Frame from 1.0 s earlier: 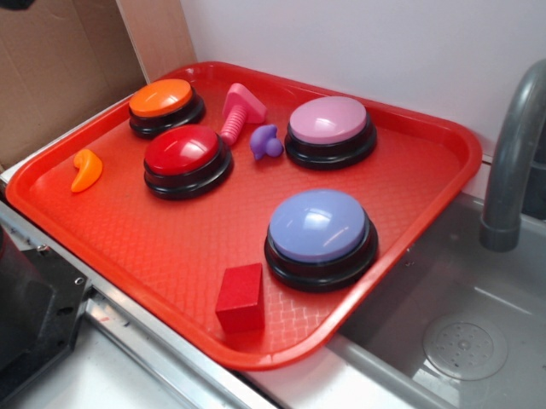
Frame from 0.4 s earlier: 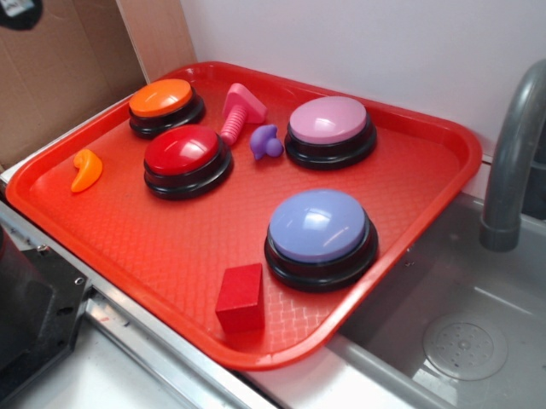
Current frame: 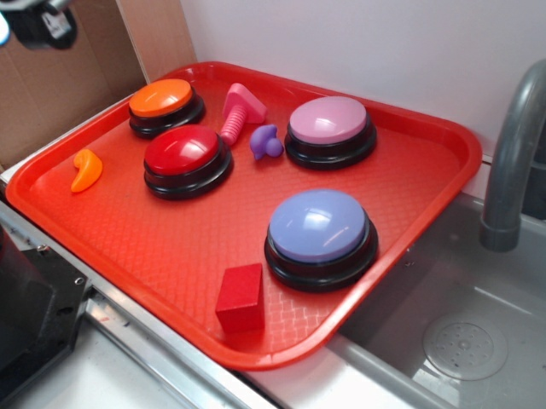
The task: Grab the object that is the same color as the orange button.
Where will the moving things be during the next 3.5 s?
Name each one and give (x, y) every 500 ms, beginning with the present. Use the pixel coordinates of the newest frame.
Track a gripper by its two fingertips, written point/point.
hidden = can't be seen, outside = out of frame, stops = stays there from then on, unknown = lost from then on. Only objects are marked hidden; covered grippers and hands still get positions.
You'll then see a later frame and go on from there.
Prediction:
orange curved toy: (87, 170) (87, 170) (87, 170) (89, 169) (93, 168) (94, 168) (94, 136) (115, 89)
robot's right gripper: (3, 40)/(58, 40) (28, 104)/(83, 95) (34, 151)/(91, 141) (60, 177)/(114, 167) (85, 175)/(122, 170) (89, 175)/(118, 171) (84, 149)/(116, 145) (120, 85)/(151, 84)

